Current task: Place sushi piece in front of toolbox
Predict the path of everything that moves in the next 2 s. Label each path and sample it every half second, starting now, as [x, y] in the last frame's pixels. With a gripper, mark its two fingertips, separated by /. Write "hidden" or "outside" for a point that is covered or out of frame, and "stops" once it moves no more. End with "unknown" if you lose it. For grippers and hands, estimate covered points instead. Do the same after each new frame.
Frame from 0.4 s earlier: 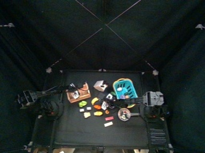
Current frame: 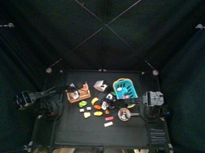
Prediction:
left gripper: [81, 87]/[84, 93] [83, 97]/[83, 104] [85, 104]/[85, 110] [86, 103]/[86, 109] [86, 103]/[87, 109]

